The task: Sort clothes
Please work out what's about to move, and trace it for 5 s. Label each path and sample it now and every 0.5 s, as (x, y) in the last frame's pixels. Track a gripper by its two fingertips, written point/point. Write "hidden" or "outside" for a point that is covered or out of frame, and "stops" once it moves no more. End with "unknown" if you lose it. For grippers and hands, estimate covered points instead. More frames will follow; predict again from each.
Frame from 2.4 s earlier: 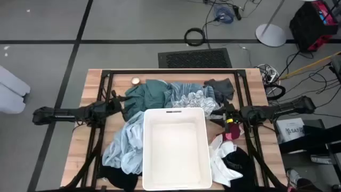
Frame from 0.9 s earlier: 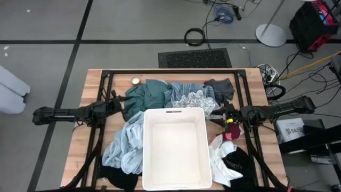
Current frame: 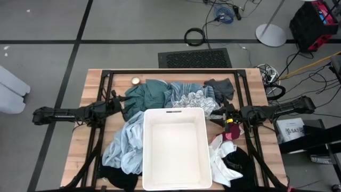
robot's right gripper: (210, 119)/(210, 113) (210, 119)/(210, 113) (210, 119)/(210, 113) (210, 119)/(210, 113) (210, 119)/(210, 113) (210, 119)/(210, 113) (210, 119)/(210, 113) (210, 119)/(210, 113) (209, 119)/(210, 113) (209, 117)/(210, 112) (212, 106)/(213, 101)

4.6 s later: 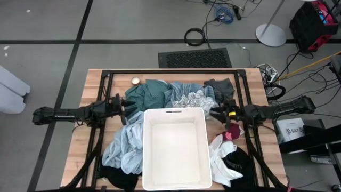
white sock: (220, 146) (220, 146) (220, 146) (220, 146) (220, 146) (220, 146) (220, 146) (220, 146) (220, 146) (220, 144) (217, 130)
maroon and pink sock: (222, 137) (222, 137) (222, 137) (222, 137) (222, 137) (222, 137) (222, 137) (222, 137) hidden hidden (216, 122)
robot's left gripper: (136, 103)/(138, 108) (134, 94)/(135, 101) (137, 92)/(139, 98) (134, 85)/(137, 90) (134, 84)/(137, 89) (134, 86)/(137, 91) stops
robot's right gripper: (210, 113)/(210, 108) (214, 105)/(214, 100) (212, 114)/(211, 107) (217, 135)/(213, 129) (223, 136)/(219, 130) (223, 139)/(220, 133) (223, 143)/(220, 136) (223, 144)/(220, 137) (219, 143)/(217, 136) (219, 139)/(219, 139) (223, 110)/(223, 110)

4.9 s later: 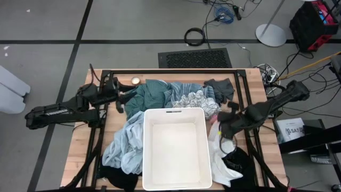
white sock: (218, 135) (214, 110) (200, 96) (186, 91) (182, 90) (180, 89) (179, 89) (174, 85) (162, 88) (153, 103) (158, 118)
robot's left gripper: (137, 87)/(138, 93) (138, 85)/(139, 91) (145, 75)/(146, 80) (162, 77)/(163, 82) (168, 78)/(169, 83) (169, 77)/(170, 82) (170, 81)/(170, 81) (168, 80)/(168, 80) (155, 78)/(155, 78) (148, 99)/(148, 99) (162, 126)/(162, 126)
robot's right gripper: (220, 119)/(220, 119) (218, 86)/(218, 86) (191, 71)/(191, 71) (175, 71)/(175, 71) (171, 69)/(171, 69) (169, 72)/(169, 72) (169, 74)/(169, 74) (187, 75)/(190, 70) (207, 90)/(210, 85) (211, 100)/(215, 96) (209, 101)/(212, 97)

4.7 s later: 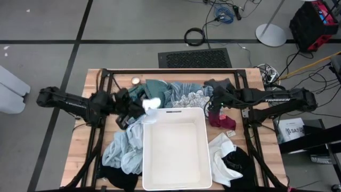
white sock: (150, 110) (163, 124) (176, 138) (177, 144) (178, 148) stops
white cloth: (222, 159) (222, 159) (222, 159) (222, 159) (222, 159) (222, 159) (222, 160) (221, 152) (217, 131) (213, 109) (202, 96)
robot's left gripper: (153, 111)/(153, 111) (170, 135)/(170, 135) (175, 137)/(175, 137) (174, 137)/(174, 139) (174, 131)/(172, 138) (167, 121)/(166, 128) (157, 108)/(157, 115) (159, 109)/(159, 117) (155, 99)/(156, 107) (168, 100)/(166, 108) (187, 92)/(187, 98)
robot's right gripper: (210, 101)/(214, 97) (208, 104)/(212, 100) (207, 108)/(211, 104) (207, 111)/(211, 106) (208, 114)/(210, 109) (215, 141)/(216, 136) (217, 150)/(217, 144) (218, 148)/(218, 148) (220, 129)/(220, 129) (212, 104)/(212, 104) (203, 90)/(203, 90)

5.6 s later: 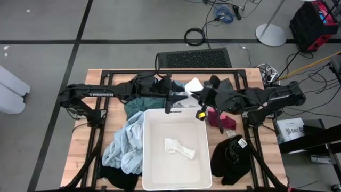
white cloth: (190, 94) (188, 96) (188, 97) (182, 103) (177, 108) (168, 128) (172, 138) (177, 136) (178, 134) stops
robot's left gripper: (188, 91)/(188, 98) (187, 91)/(188, 98) (187, 98)/(187, 99) (183, 89)/(183, 89) (171, 91)/(171, 92) (166, 126)/(166, 126) (173, 138)/(173, 138) (173, 130)/(173, 130) (173, 129)/(173, 130) (172, 126)/(171, 133) (170, 120)/(169, 127)
robot's right gripper: (190, 93)/(190, 93) (187, 94)/(187, 94) (188, 95)/(188, 94) (199, 97)/(201, 90) (214, 96)/(219, 90) (214, 108)/(219, 103) (214, 110)/(218, 105) (214, 110)/(218, 105) (214, 110)/(218, 105) (214, 110)/(218, 105) (219, 120)/(224, 116)

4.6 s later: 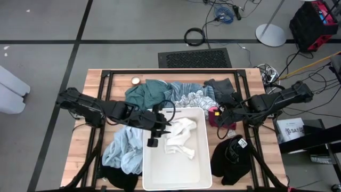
maroon and pink sock: (228, 123) hidden hidden hidden hidden (206, 108) (193, 110) (187, 114) (185, 116) (184, 115) (174, 126)
robot's left gripper: (171, 125)/(170, 132) (167, 115)/(166, 122) (156, 101)/(156, 108) (155, 101)/(156, 108) (156, 101)/(156, 108) (166, 101)/(166, 108) (176, 104)/(177, 111) (184, 114)/(184, 120) (183, 111)/(184, 116) (183, 114)/(183, 114) (177, 124)/(177, 124)
robot's right gripper: (214, 111)/(218, 105) (221, 121)/(226, 117) (226, 122)/(231, 117) (227, 128)/(230, 126) (223, 127)/(223, 127) (206, 108)/(206, 108) (195, 111)/(195, 111) (185, 118)/(185, 118) (184, 119)/(184, 119) (189, 120)/(189, 117) (203, 114)/(205, 109)

